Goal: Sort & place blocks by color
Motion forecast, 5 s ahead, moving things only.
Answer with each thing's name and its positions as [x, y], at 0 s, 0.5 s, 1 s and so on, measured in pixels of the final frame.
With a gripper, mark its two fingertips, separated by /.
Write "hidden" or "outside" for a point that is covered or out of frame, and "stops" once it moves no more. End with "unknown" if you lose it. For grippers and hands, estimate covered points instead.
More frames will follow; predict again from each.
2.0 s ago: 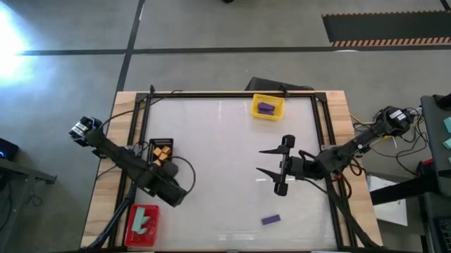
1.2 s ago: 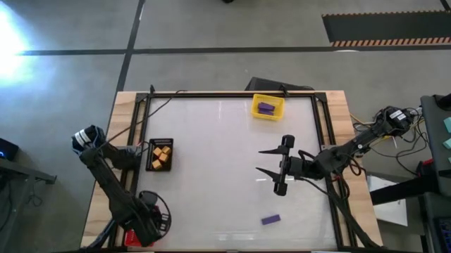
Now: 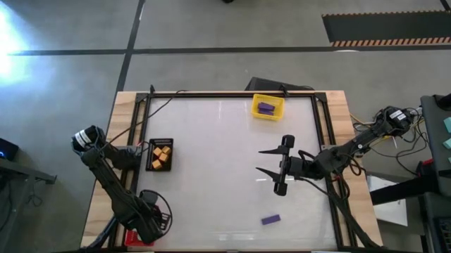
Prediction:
purple rectangular block: [271, 219] [271, 219] [271, 219] [271, 219] [271, 219] [271, 219] [270, 218] [265, 195] [264, 137] [266, 108] [267, 109]
robot's left gripper: [144, 216]/[152, 218] [193, 203]/[196, 212] [213, 191]/[214, 201] [225, 190]/[225, 200] [225, 190]/[225, 200] [225, 190]/[225, 200] [226, 189]/[226, 199] [227, 187]/[227, 196] [227, 185]/[228, 195] [228, 185]/[228, 194] [225, 182]/[225, 191]
robot's right gripper: [256, 167]/[259, 153] [256, 170]/[257, 156] [259, 192]/[256, 179] [265, 214]/[262, 202] [276, 226]/[273, 214] [275, 227]/[273, 216] [273, 221]/[272, 215] [270, 210]/[269, 206] [263, 137]/[264, 133] [272, 108]/[273, 105] [269, 109]/[272, 101]

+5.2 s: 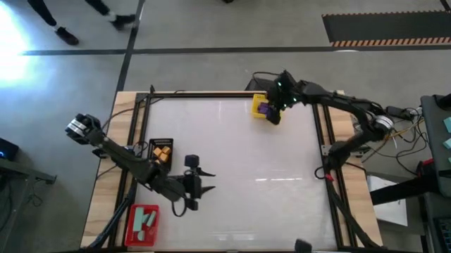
robot's left gripper: [217, 177]/[217, 186] [196, 157]/[197, 163] [185, 146]/[185, 146] [184, 155]/[184, 155] [184, 160]/[184, 160] [181, 159]/[181, 159] [182, 159]/[182, 159] stops
robot's right gripper: [264, 112]/[267, 105] [258, 140]/[257, 131] [270, 138]/[270, 128] [272, 140]/[272, 130] [279, 138]/[280, 129] [283, 137]/[285, 127] stops

